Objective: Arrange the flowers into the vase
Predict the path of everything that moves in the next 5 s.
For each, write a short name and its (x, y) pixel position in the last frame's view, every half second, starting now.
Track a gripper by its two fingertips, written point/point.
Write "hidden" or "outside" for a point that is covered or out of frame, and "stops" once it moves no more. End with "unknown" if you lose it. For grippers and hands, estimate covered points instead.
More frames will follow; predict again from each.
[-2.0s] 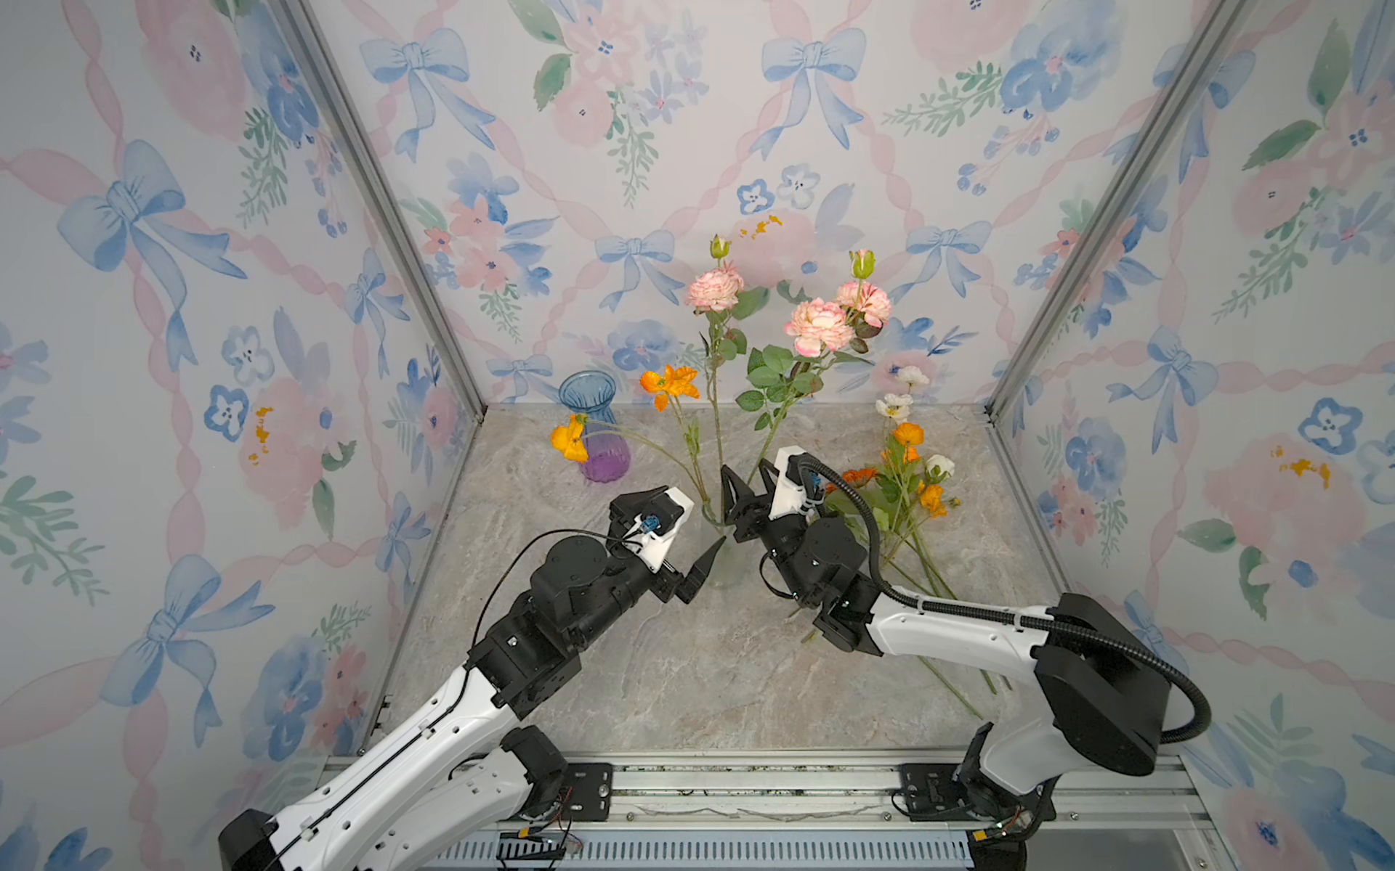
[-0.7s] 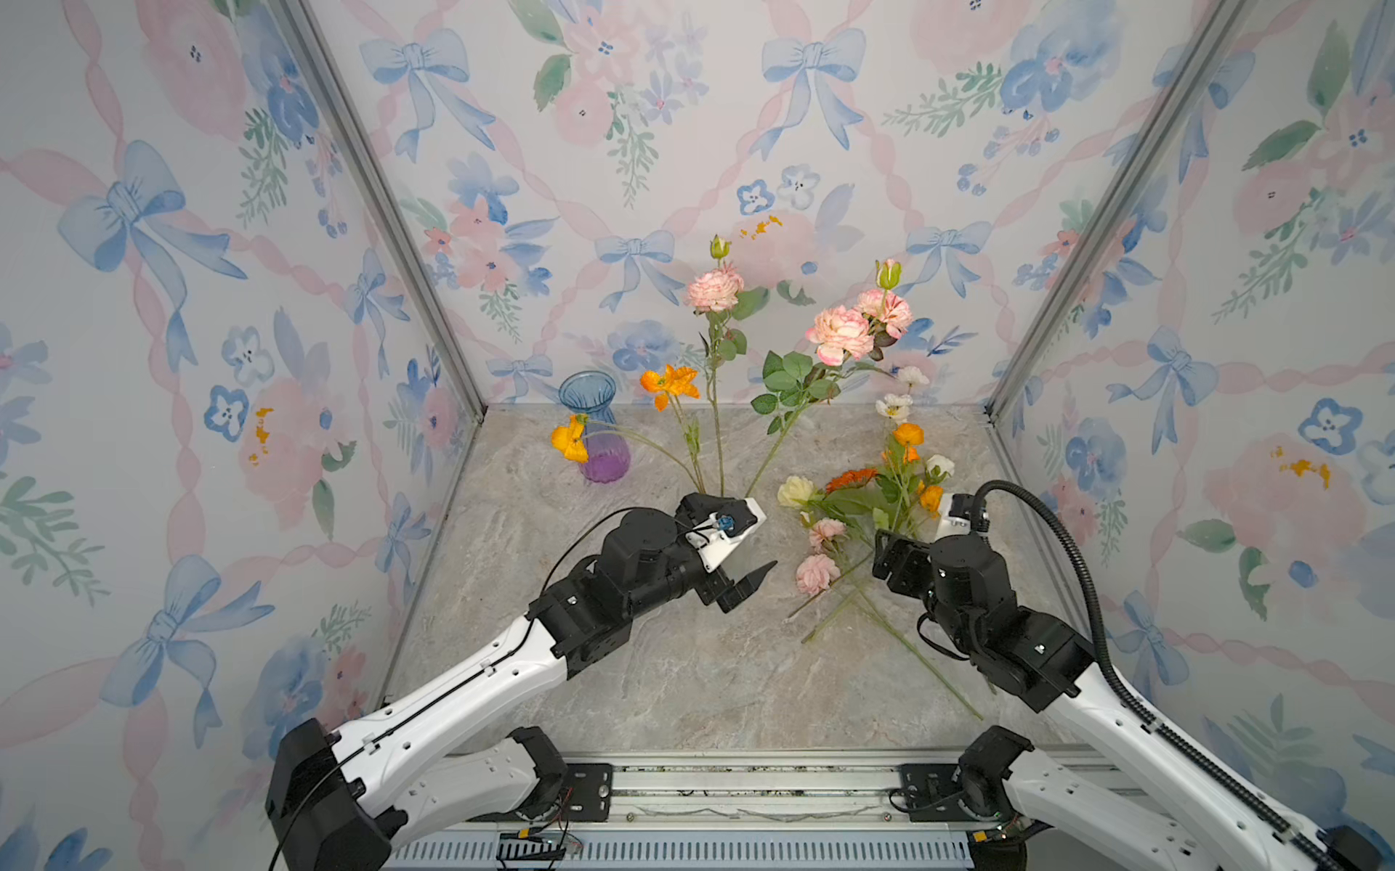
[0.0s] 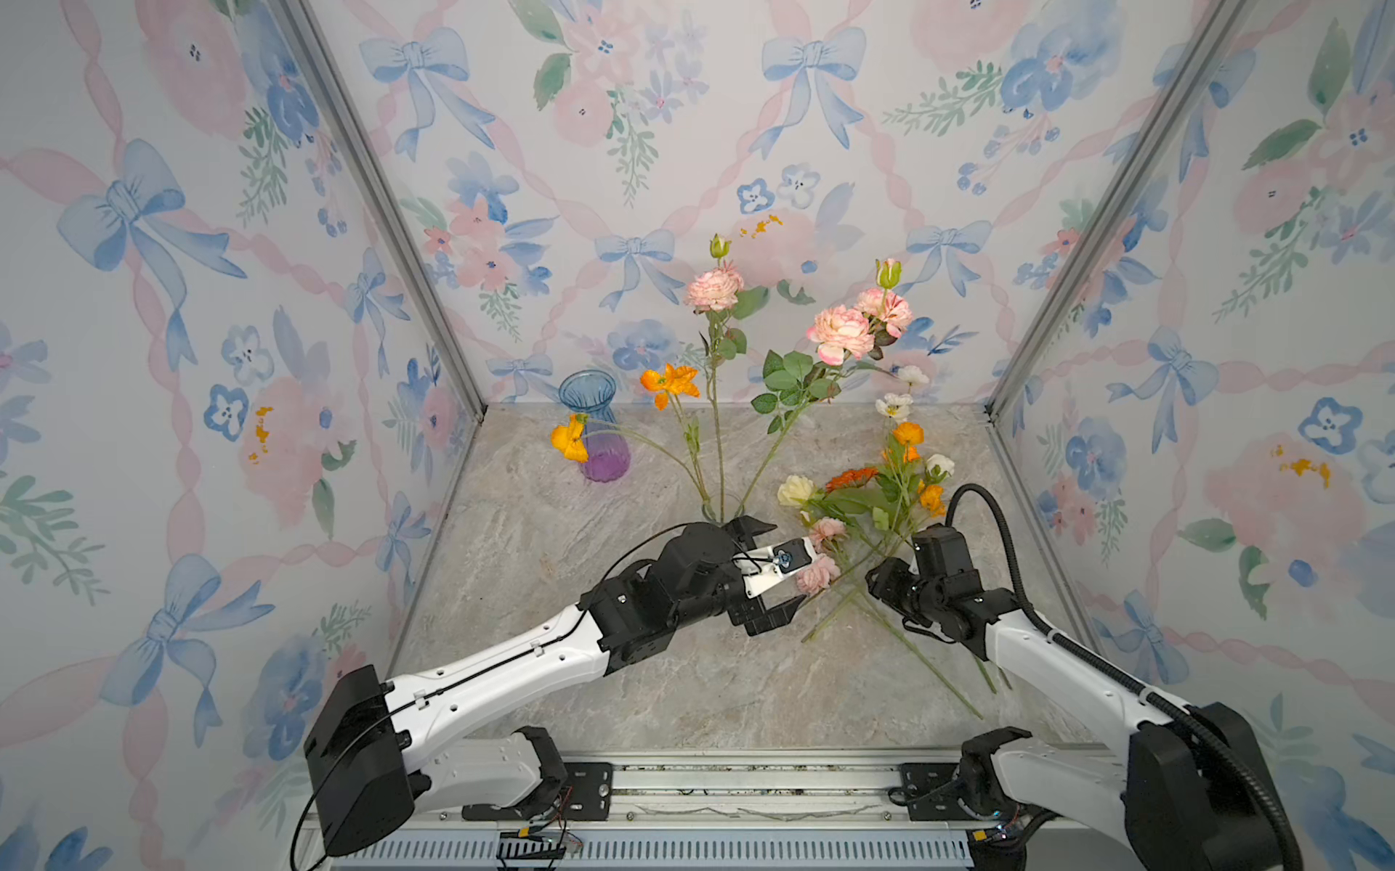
large orange poppy spray: (896, 510) (896, 510) (895, 510) (885, 509) (886, 499) (924, 469) (934, 415) (894, 342) (840, 287) (736, 309) (665, 336)
robot's left gripper: (775, 530)/(801, 595) (775, 526)/(802, 591) (774, 525)/(801, 591) (772, 525)/(800, 591) (772, 525)/(800, 591) (771, 523)/(799, 589) (750, 507)/(783, 572) (694, 508)/(741, 569) (682, 517)/(731, 575) (647, 513)/(704, 567) (652, 514)/(707, 566)
robot's right gripper: (868, 576)/(890, 590) (862, 575)/(877, 586) (859, 571)/(871, 580) (859, 575)/(864, 579) (873, 567)/(877, 569) (912, 545)/(916, 547) (936, 514)/(940, 515) (967, 457)/(971, 458) (834, 425)/(839, 422) (753, 417)/(757, 415) (708, 437)/(712, 434)

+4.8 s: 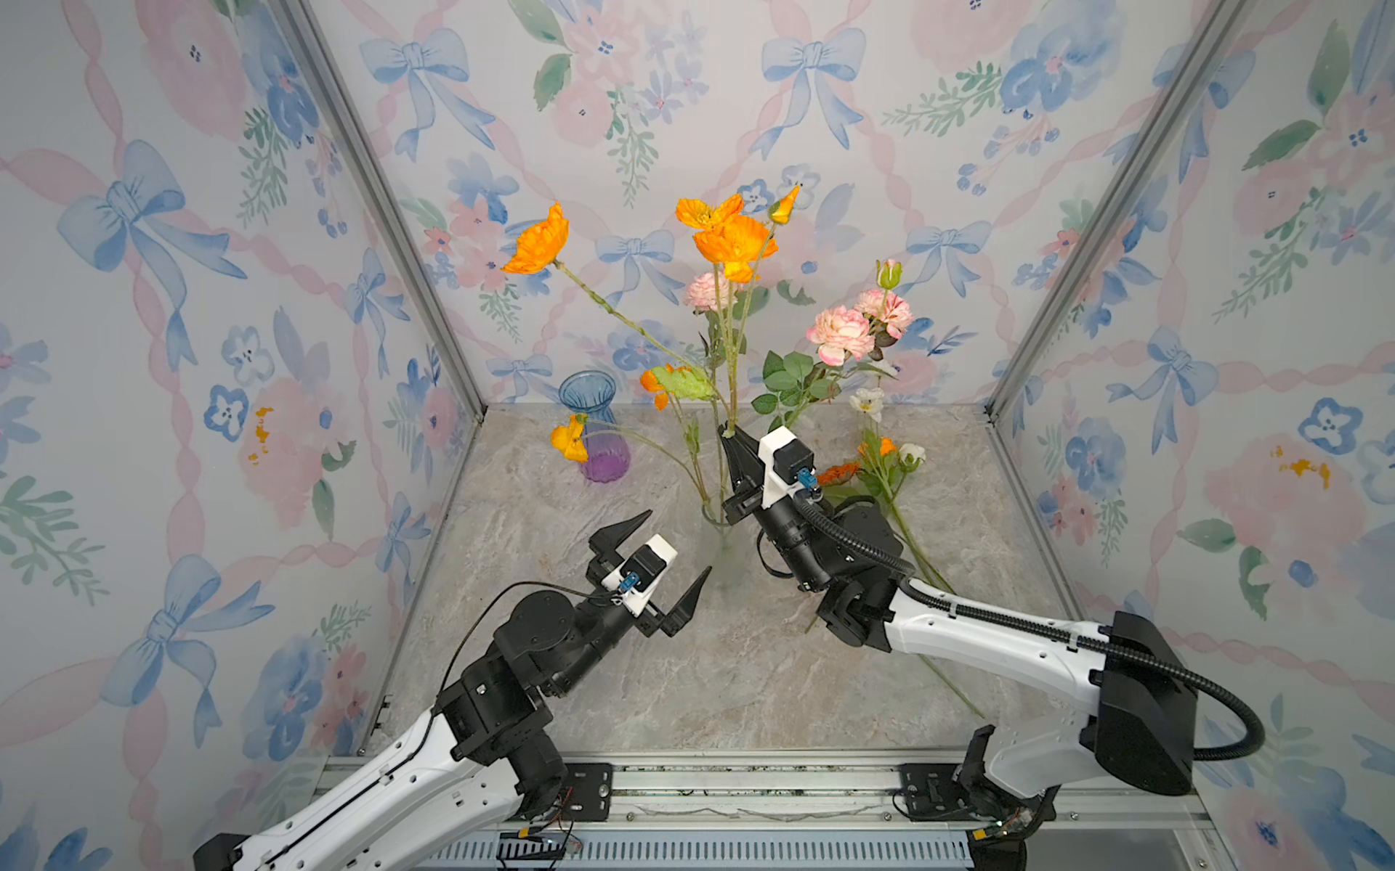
large orange poppy spray: (680, 320) (647, 355) (656, 368) (654, 397) (661, 418) (661, 448) (653, 494) (660, 472) (655, 510) (645, 499) (647, 499)
robot's left gripper: (652, 513)/(707, 566) (652, 514)/(708, 567) (655, 515)/(709, 568) (655, 515)/(709, 567) (657, 515)/(710, 568) (656, 515)/(710, 567) (664, 518)/(716, 571) (668, 520)/(718, 573) (685, 541)/(730, 598) (683, 562)/(729, 612) (788, 551)/(825, 614)
robot's right gripper: (721, 428)/(725, 425) (703, 447)/(708, 444) (709, 451)/(714, 449) (711, 465)/(715, 463) (715, 470)/(726, 464) (709, 490)/(730, 478) (707, 504)/(741, 486) (714, 487)/(760, 465) (732, 519)/(784, 490) (783, 526)/(839, 507) (888, 539)/(930, 550)

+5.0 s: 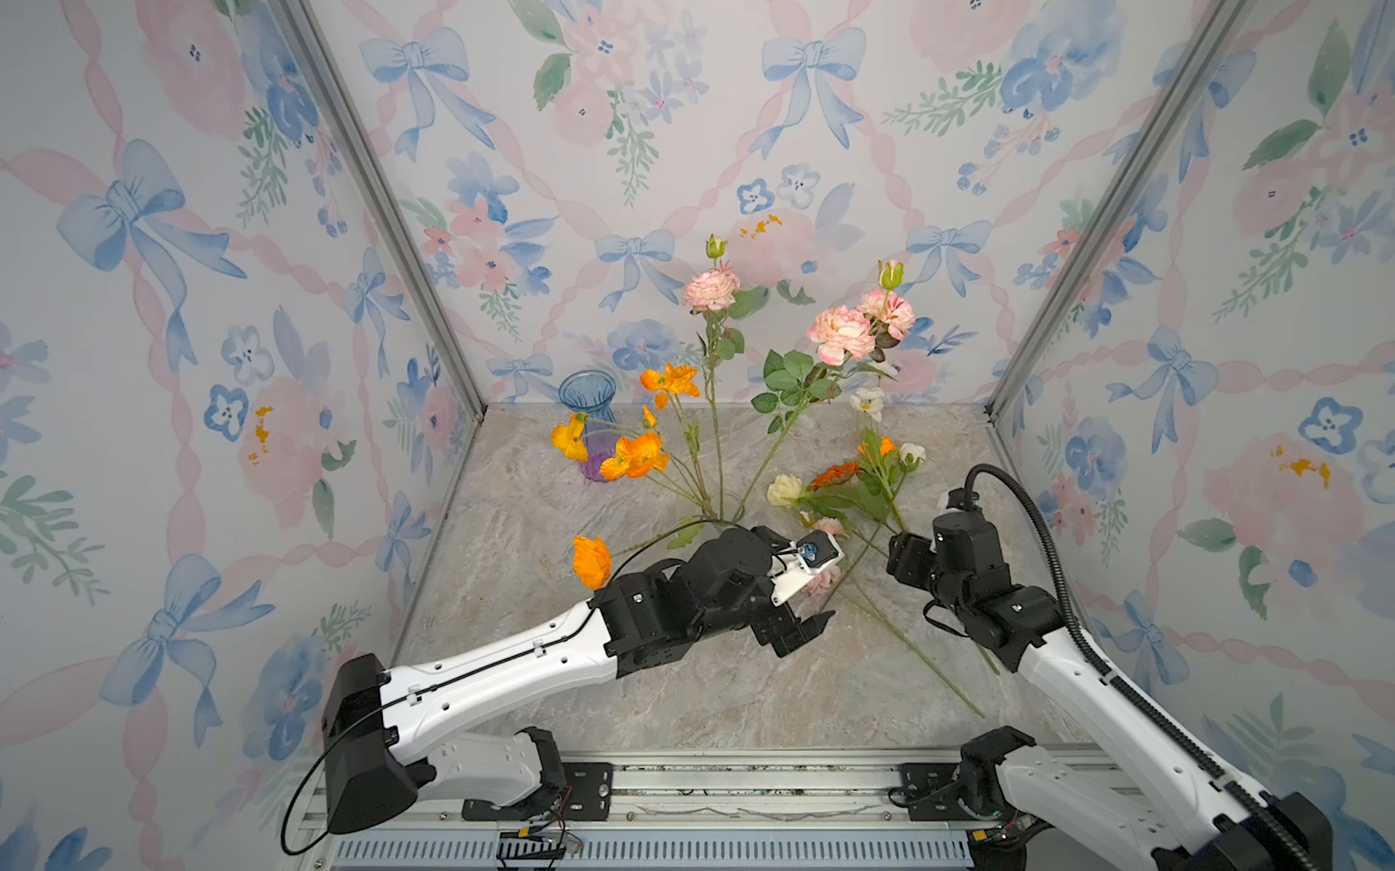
white rose: (872, 523) (872, 523) (872, 523) (872, 517) (905, 486) (921, 444) (881, 393) (788, 358) (742, 367) (734, 390) (730, 415)
robot's left gripper: (793, 547)/(829, 611) (794, 549)/(820, 614) (797, 539)/(825, 605) (797, 539)/(824, 606) (797, 539)/(824, 606) (792, 534)/(821, 602) (726, 516)/(769, 585) (674, 519)/(727, 575) (662, 511)/(717, 563) stops
robot's right gripper: (892, 541)/(930, 553) (873, 528)/(891, 540) (864, 524)/(879, 534) (867, 532)/(872, 535) (892, 506)/(894, 507) (934, 490)/(936, 491) (851, 462)/(854, 461) (760, 421)/(763, 419) (738, 416)/(742, 415) (732, 433)/(736, 432) (737, 456)/(742, 454)

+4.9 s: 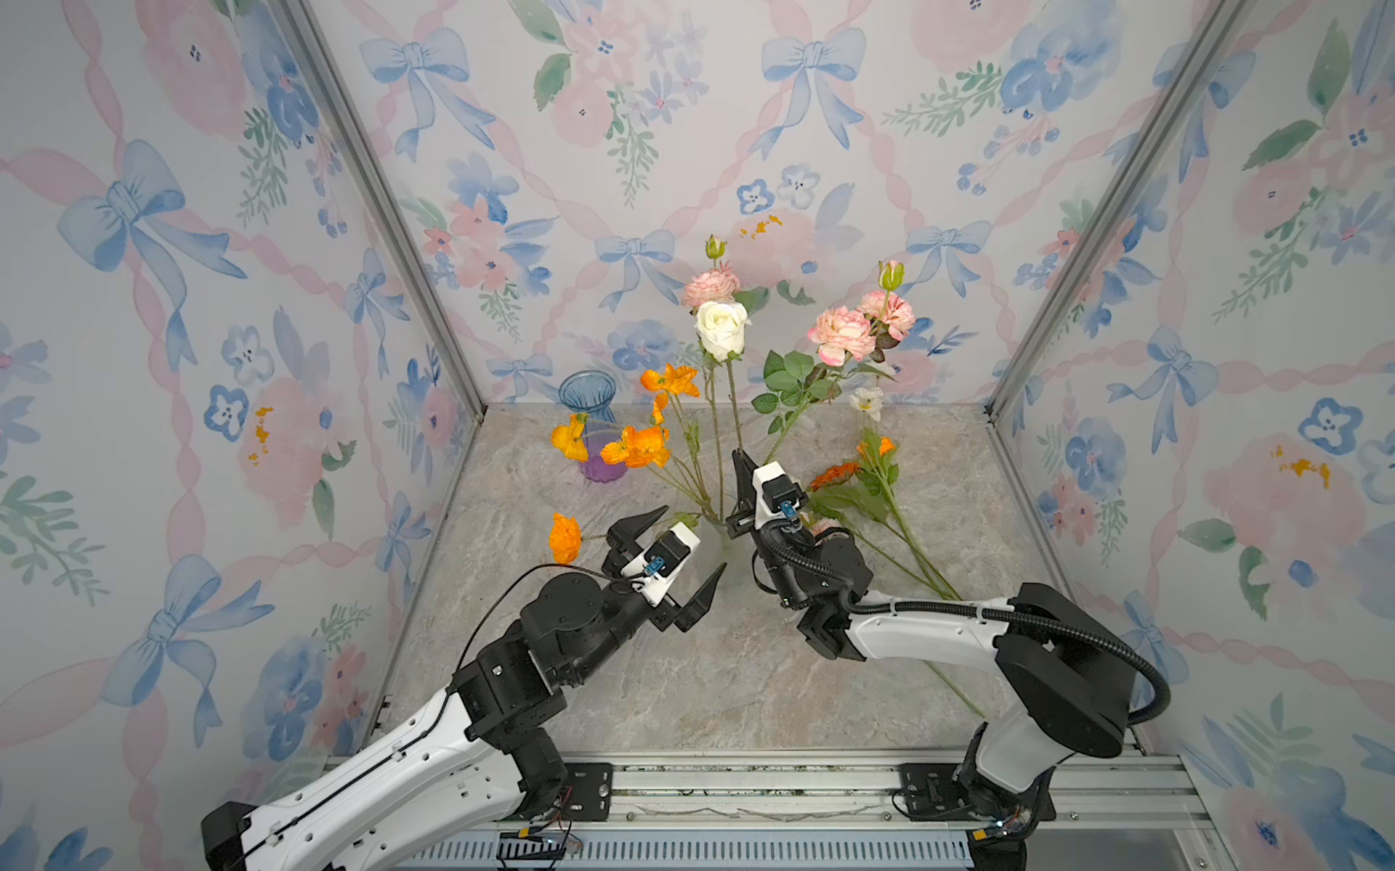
pink rose spray with several blooms: (813, 396) (813, 396) (813, 396) (813, 396) (813, 396) (813, 396) (813, 396) (813, 396) (813, 396) (820, 396) (839, 360)
large orange poppy spray: (641, 486) (641, 486) (641, 486) (644, 492) (645, 494) (645, 494) (645, 494) (645, 494) (642, 477) (644, 476) (656, 419)
white rose: (730, 409) (731, 437) (732, 464) (770, 493) (773, 520) (773, 523) (772, 523) (772, 523) (772, 523) (779, 526) (789, 463)
clear glass vase: (726, 547) (726, 547) (726, 547) (726, 547) (726, 547) (726, 547) (726, 547) (726, 547) (726, 545) (729, 544) (728, 499)
single pink rose with bud: (717, 370) (717, 370) (717, 370) (717, 370) (717, 370) (717, 370) (717, 370) (717, 370) (717, 370) (724, 372) (747, 332)
small orange poppy spray: (652, 442) (652, 442) (652, 442) (652, 442) (652, 442) (652, 442) (652, 442) (652, 442) (652, 442) (659, 442) (671, 390)
robot's left gripper: (668, 510)/(722, 563) (669, 510)/(723, 564) (671, 511)/(724, 565) (708, 525)/(753, 589) (725, 558)/(772, 615) (686, 597)/(736, 638) (680, 563)/(732, 592) (702, 519)/(752, 545) (713, 500)/(758, 523) (725, 503)/(757, 522) (727, 472)/(757, 491)
robot's right gripper: (736, 452)/(740, 450) (735, 468)/(747, 464) (725, 515)/(762, 499) (788, 535)/(853, 516) (819, 580)/(876, 547) (785, 625)/(827, 581) (759, 596)/(796, 554) (763, 597)/(798, 553) (762, 599)/(797, 555) (766, 590)/(802, 548) (776, 575)/(815, 539)

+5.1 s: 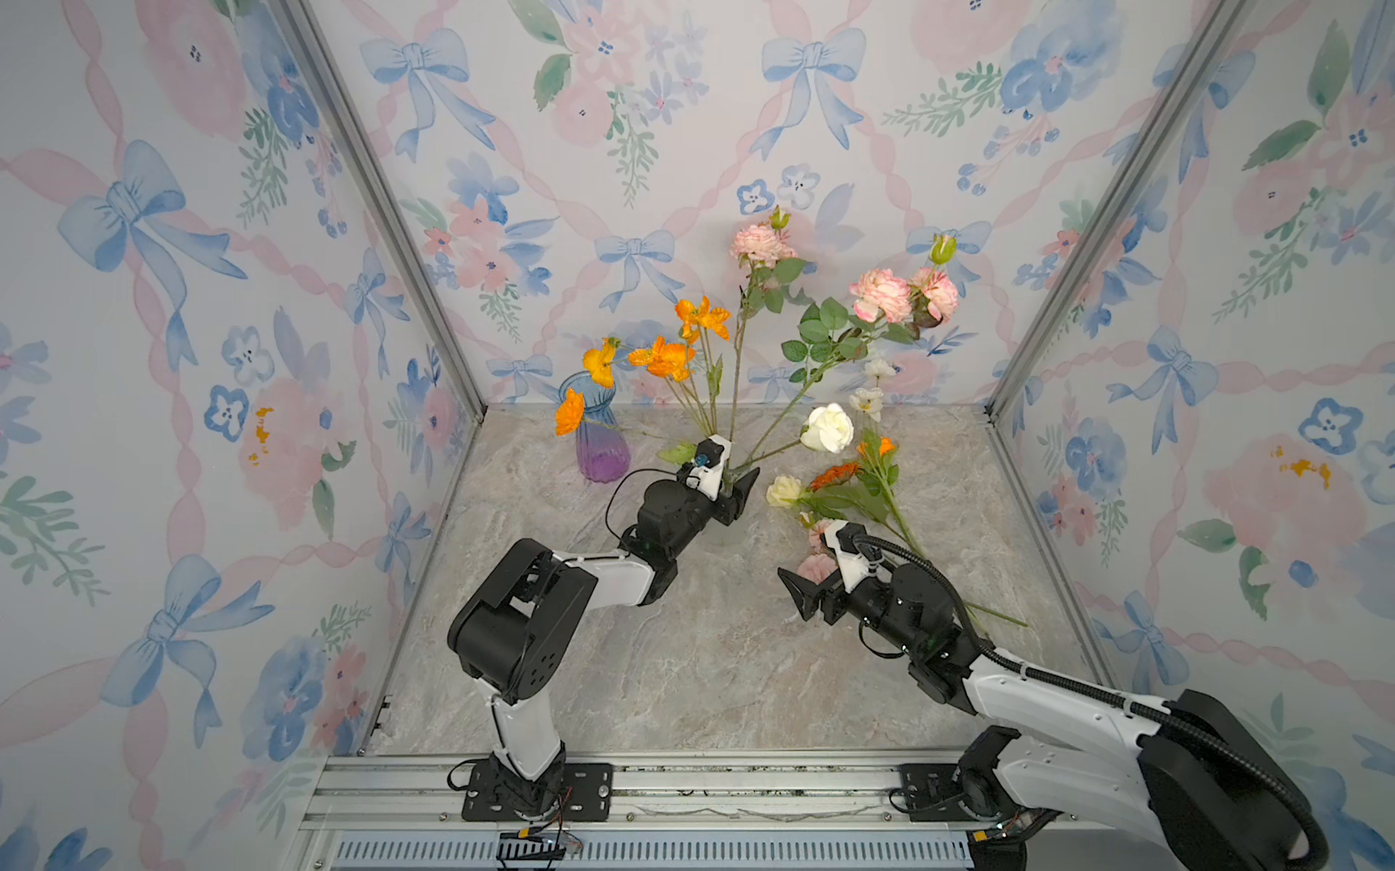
pink rose spray with several blooms: (844, 351) (833, 330) (822, 310) (811, 292) (801, 285) stops
large orange poppy spray: (658, 405) (662, 391) (666, 377) stops
white rose: (791, 446) (789, 422) (787, 398) (781, 375) (774, 365) stops
clear glass vase: (728, 488) (727, 465) (725, 443) (723, 425) stops
single pink rose with bud: (752, 322) (754, 306) (755, 290) (755, 276) stops
small orange poppy spray: (674, 377) (670, 362) (667, 347) (662, 335) stops
robot's left gripper: (725, 451)/(756, 469) (730, 400)/(760, 413) (723, 381)/(753, 391) (717, 384)/(748, 393) (704, 383)/(750, 395) (701, 405)/(746, 417) (668, 432)/(718, 445) (577, 433)/(632, 434) (558, 415)/(611, 412) (574, 401)/(622, 401) (585, 397)/(617, 397)
robot's right gripper: (779, 570)/(820, 538) (784, 558)/(828, 533) (783, 557)/(827, 532) (782, 557)/(825, 532) (781, 555)/(825, 531) (779, 557)/(823, 532) (779, 560)/(823, 535) (725, 513)/(769, 485) (714, 560)/(752, 528) stops

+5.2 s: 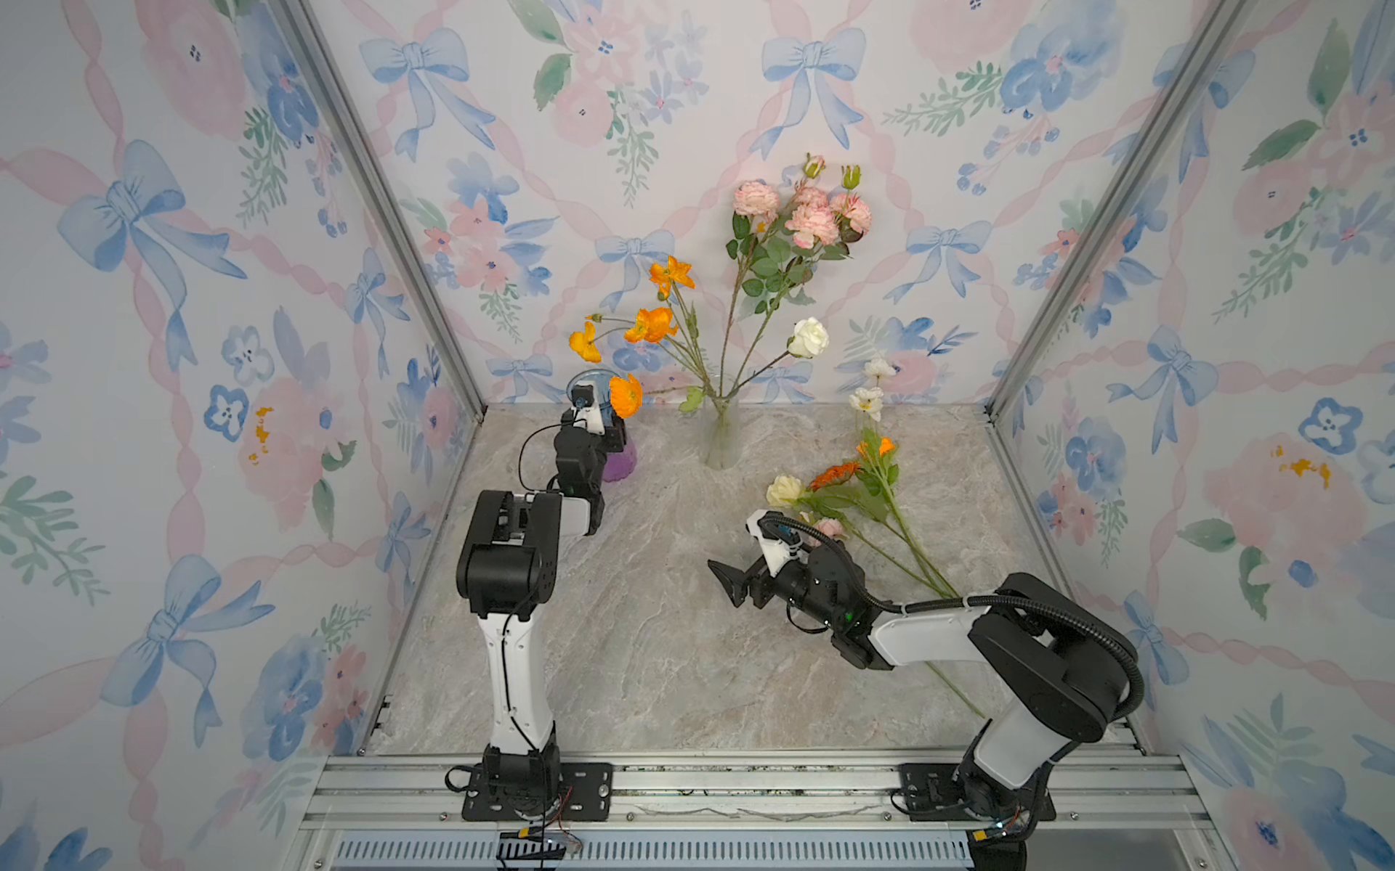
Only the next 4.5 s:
blue and purple glass vase: (602, 425) (642, 498) (681, 555) (716, 547) (728, 549) stops
robot's left gripper: (588, 399)/(620, 400) (617, 463)/(651, 470) (667, 525)/(701, 544) (712, 511)/(744, 532) (723, 516)/(753, 538) (723, 517)/(755, 541) (706, 525)/(752, 560) (660, 558)/(709, 587) (690, 542)/(735, 579) (799, 524)/(821, 597)
robot's right gripper: (709, 564)/(745, 529) (715, 550)/(752, 516) (765, 553)/(811, 528) (847, 586)/(901, 575) (859, 601)/(915, 594) (861, 602)/(917, 597) (865, 597)/(921, 596) (874, 591)/(926, 597) (879, 633)/(913, 634) (889, 640)/(914, 640)

